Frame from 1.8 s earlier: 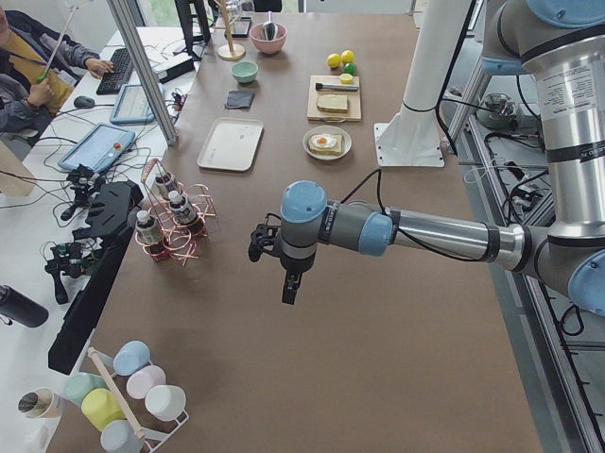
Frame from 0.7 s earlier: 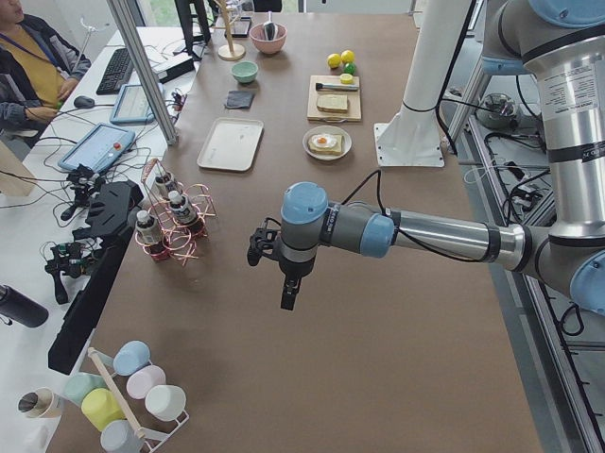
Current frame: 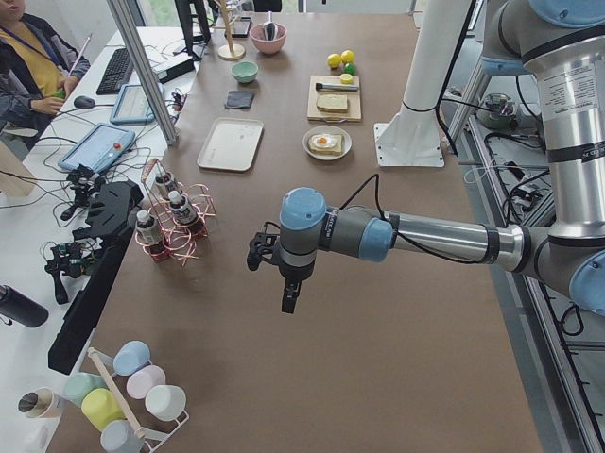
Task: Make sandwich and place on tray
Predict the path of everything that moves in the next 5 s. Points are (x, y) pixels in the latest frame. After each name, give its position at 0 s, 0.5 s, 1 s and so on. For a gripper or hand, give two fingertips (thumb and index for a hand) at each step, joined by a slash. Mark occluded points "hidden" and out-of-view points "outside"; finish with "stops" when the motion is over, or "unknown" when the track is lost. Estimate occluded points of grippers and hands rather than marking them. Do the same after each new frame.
reacher stick with green handle: (78, 59) (80, 59) (80, 59) (75, 61) (70, 63) (74, 61) (77, 60) (75, 61) (71, 63) (68, 63) (64, 63)
hand on the left: (60, 99)/(65, 103) (64, 94)/(69, 97) (66, 88)/(72, 91) (60, 80)/(67, 85) (56, 74)/(64, 80) (60, 76)/(67, 82) (63, 79)/(70, 84) (63, 77)/(70, 83) (61, 75)/(69, 81) (60, 74)/(67, 81) (62, 69)/(70, 73)
hand on the right: (61, 84)/(63, 95) (67, 80)/(69, 90) (71, 76)/(73, 85) (65, 71)/(69, 83) (61, 66)/(66, 80) (62, 67)/(68, 81) (63, 69)/(70, 81) (63, 67)/(70, 80) (62, 66)/(69, 78) (61, 65)/(67, 77) (61, 60)/(68, 71)
robot's left gripper: (289, 309)/(297, 279) (291, 304)/(299, 273) (289, 299)/(298, 269) (285, 297)/(296, 267) (284, 298)/(295, 268) (283, 298)/(293, 268) (282, 300)/(293, 271) stops
robot's right gripper: (325, 5)/outside (325, 6)/(326, 1) (326, 10)/(326, 6) (324, 14)/(324, 11) (319, 31)/(320, 27) (319, 58)/(321, 54) (325, 78)/(326, 74) (327, 92)/(328, 86) (330, 97)/(331, 93) stops

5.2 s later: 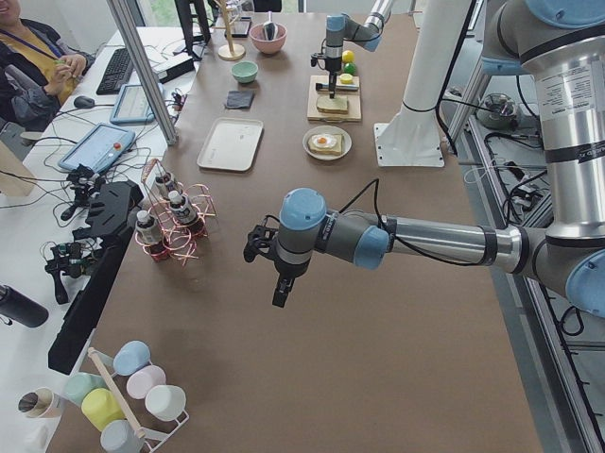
plain bread slice: (332, 103) (332, 104) (331, 106) (329, 109) (330, 117) (334, 129) (329, 133) (325, 137) stops
hand on the left: (62, 67)/(71, 70) (71, 74)/(80, 77) (75, 77)/(85, 81) stops
robot's right gripper: (332, 99)/(332, 98) (333, 99)/(333, 98) (331, 94)/(331, 94) (329, 97)/(329, 97) (331, 109)/(331, 109) (334, 119)/(334, 119) (327, 125)/(327, 125) stops

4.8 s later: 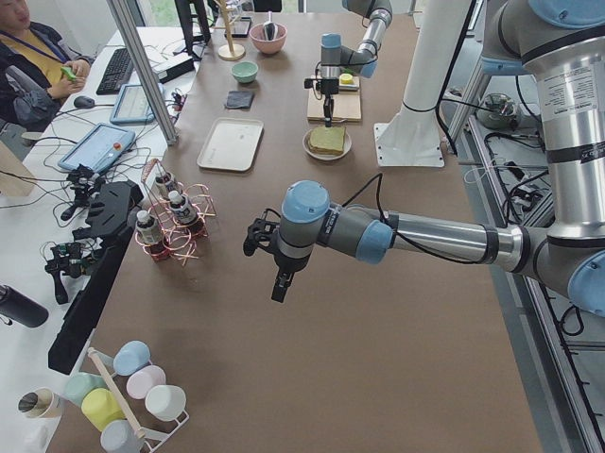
hand on the left: (75, 77)/(85, 80) (74, 77)/(85, 81) (74, 78)/(84, 81) (73, 78)/(83, 82) (72, 79)/(82, 83) (72, 79)/(82, 83) (54, 54)/(63, 59) (48, 44)/(55, 50) (65, 68)/(73, 74) (70, 75)/(78, 81) (70, 75)/(77, 80)
robot's left gripper: (279, 297)/(290, 268) (278, 297)/(290, 268) (279, 287)/(288, 257) (284, 278)/(291, 248) (287, 273)/(293, 243) (292, 261)/(297, 232) (290, 261)/(297, 233) (294, 269)/(303, 240) (290, 244)/(297, 217) (298, 190)/(302, 167) (318, 166)/(319, 151)
robot's right gripper: (328, 128)/(328, 128) (325, 128)/(328, 126) (315, 112)/(320, 110) (311, 87)/(315, 84) (312, 60)/(314, 55) (320, 35)/(320, 30) (322, 16)/(321, 8) (323, 7)/outside (324, 7)/outside stops

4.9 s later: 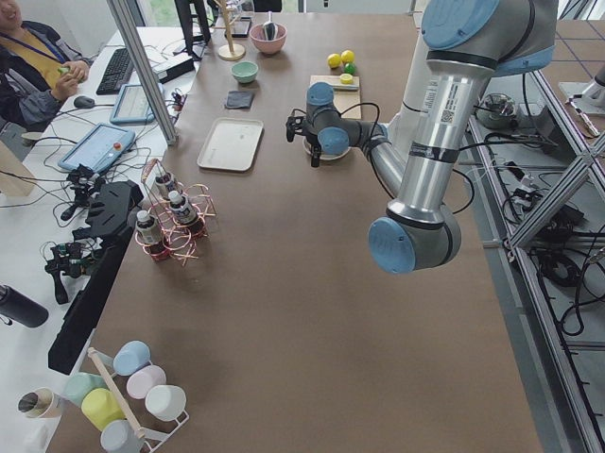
plain bread slice: (327, 139) (327, 139) (327, 139) (327, 139) (327, 139) (327, 138) (328, 136) (322, 134) (313, 131) (279, 130) (243, 129)
round white plate: (327, 143) (327, 143) (327, 143) (327, 143) (327, 143) (327, 142) (328, 141) (322, 138) (314, 135) (280, 134) (244, 133)
bread slice with fried egg: hidden (325, 143) (325, 143) (325, 143) (325, 143) (326, 142) (327, 141) (321, 138) (312, 135) (278, 134) (242, 133)
reacher stick with green handle: (64, 71) (64, 71) (64, 71) (64, 71) (64, 71) (69, 67) (74, 62) (72, 65) (66, 71) stops
robot's left gripper: (315, 167)/(316, 151) (329, 163)/(329, 150) (328, 164)/(329, 154) (327, 165)/(327, 157) (328, 165)/(328, 158) (329, 164)/(330, 159) (330, 159)/(330, 159) (325, 153)/(325, 152) (315, 149)/(315, 148) (278, 144)/(278, 144) (246, 148)/(246, 147)

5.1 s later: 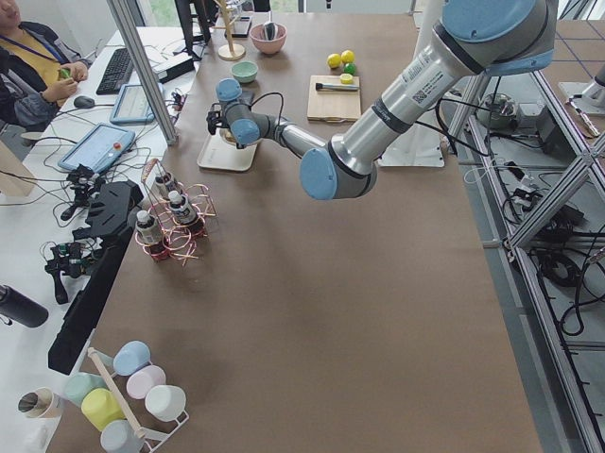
plain bread slice: (239, 129) (234, 132) stops
round white plate: (240, 133) (235, 137) (231, 140) stops
bread slice with fried egg: (238, 133) (233, 137) stops
robot's left gripper: (245, 148)/(245, 148) (236, 151)/(236, 151) (232, 154)/(232, 154) (231, 156)/(231, 155) (231, 155)/(231, 154) (229, 159)/(229, 149) (234, 164)/(235, 149) (257, 176)/(262, 157) (282, 197)/(292, 177) (293, 226)/(305, 204) (300, 246)/(311, 223)

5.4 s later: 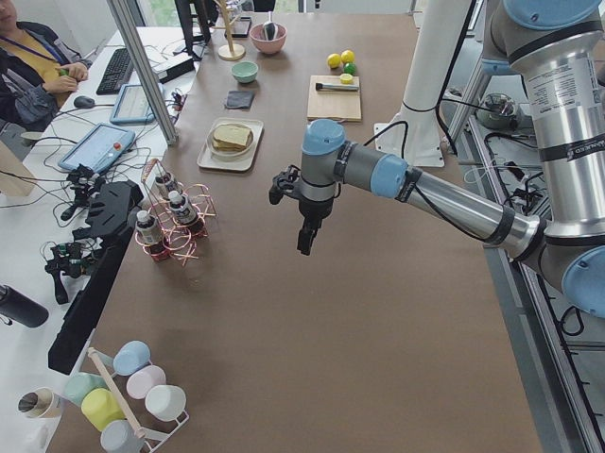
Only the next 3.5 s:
hand on the right: (63, 66)/(71, 75) (63, 66)/(71, 75) (63, 66)/(71, 75) (63, 66)/(71, 75) (65, 66)/(73, 74) (77, 66)/(87, 67) (90, 66)/(100, 61) (96, 66)/(108, 58)
robot's left gripper: (305, 254)/(316, 230) (292, 284)/(306, 257) (286, 316)/(299, 285) (292, 332)/(304, 299) stops

